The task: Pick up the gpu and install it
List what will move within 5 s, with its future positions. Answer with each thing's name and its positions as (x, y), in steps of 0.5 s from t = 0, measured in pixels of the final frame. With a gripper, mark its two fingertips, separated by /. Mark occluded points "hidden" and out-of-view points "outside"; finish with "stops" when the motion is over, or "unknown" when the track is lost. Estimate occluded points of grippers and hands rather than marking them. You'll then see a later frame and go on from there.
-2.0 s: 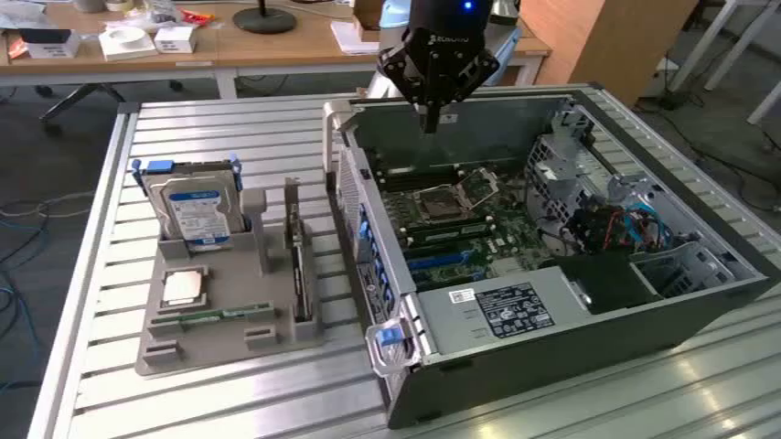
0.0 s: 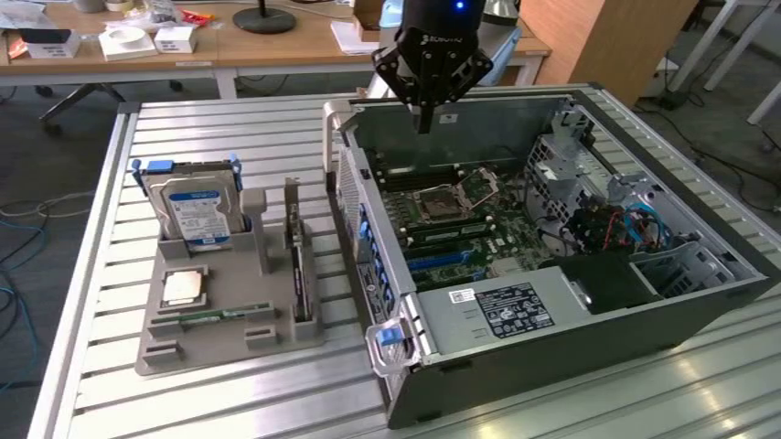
gripper: (420, 128)/(420, 128) (415, 129)/(414, 129) (409, 129)/(409, 129) (403, 130)/(403, 130) (397, 130)/(397, 130) (391, 131)/(391, 131) (386, 131)/(386, 131) (380, 132)/(380, 132) (374, 133)/(374, 133) (369, 133)/(369, 133) (363, 134)/(363, 134)

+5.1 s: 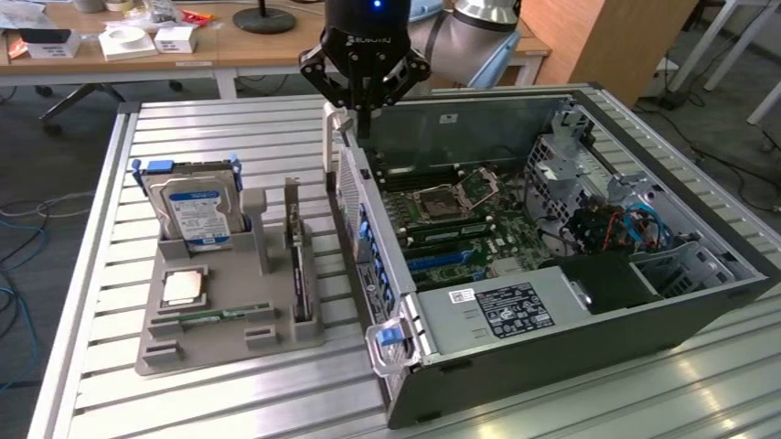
gripper: (362, 134)/(362, 134) (355, 134)/(355, 134) (348, 135)/(348, 135) (341, 136)/(340, 136) (332, 137)/(332, 137) (324, 138)/(324, 138) (316, 138)/(315, 138) (309, 139)/(309, 139) stops

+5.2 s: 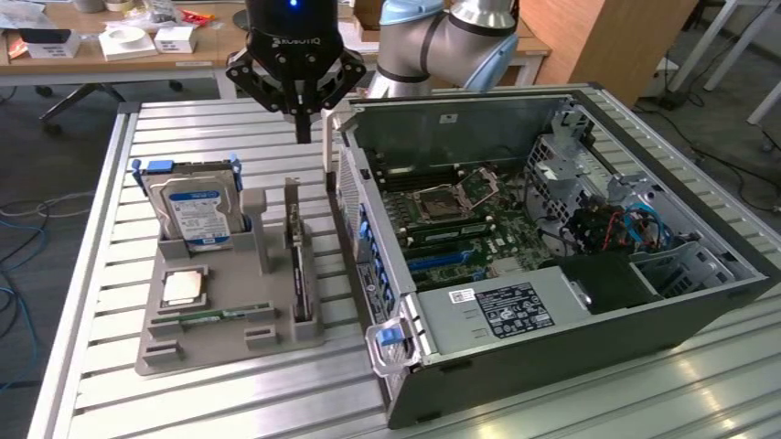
gripper: (304, 140)/(304, 140) (305, 141)/(304, 141) (305, 142)/(305, 142) (305, 144)/(305, 144) (306, 149)/(306, 149) (304, 153)/(304, 153) (296, 155)/(296, 155) (290, 157)/(290, 157) (291, 162)/(291, 162) (292, 168)/(291, 168) (291, 174)/(291, 174)

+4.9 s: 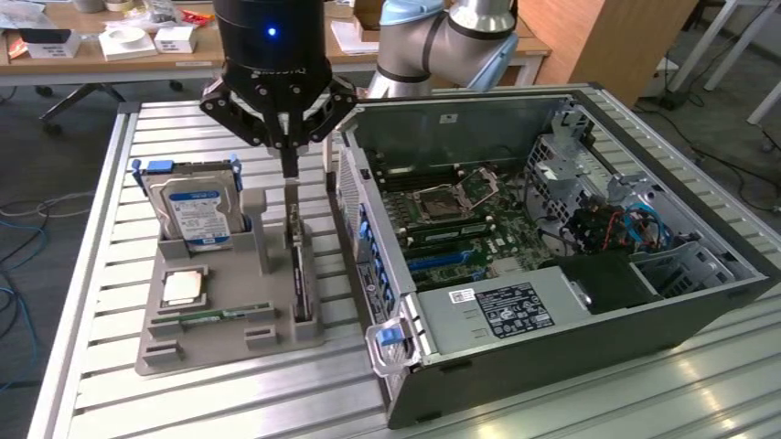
gripper: (292, 173)/(291, 173) (286, 176)/(285, 177) (280, 177)/(280, 177) (280, 177)/(280, 177) (280, 177)/(280, 177) (281, 177)/(280, 178) (289, 177)/(271, 178) (298, 175)/(261, 178) stops

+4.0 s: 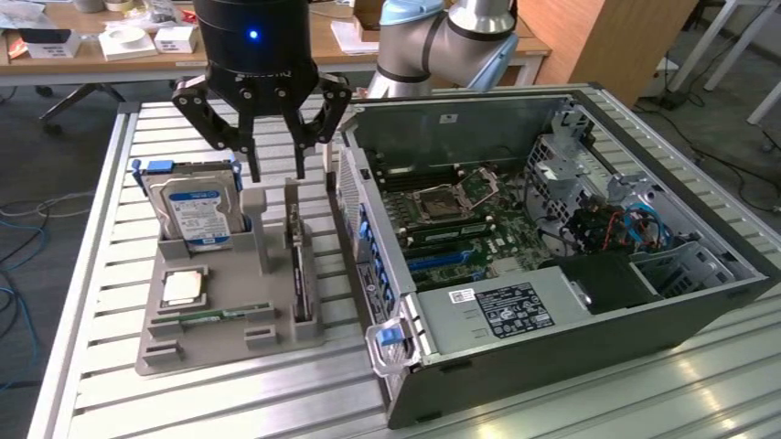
gripper: (299, 175)/(260, 178) (300, 176)/(260, 180) (300, 180)/(261, 184) (300, 184)/(262, 188) (300, 187)/(262, 190) (300, 187)/(262, 190) (301, 188)/(263, 191) (301, 190)/(263, 193) stops

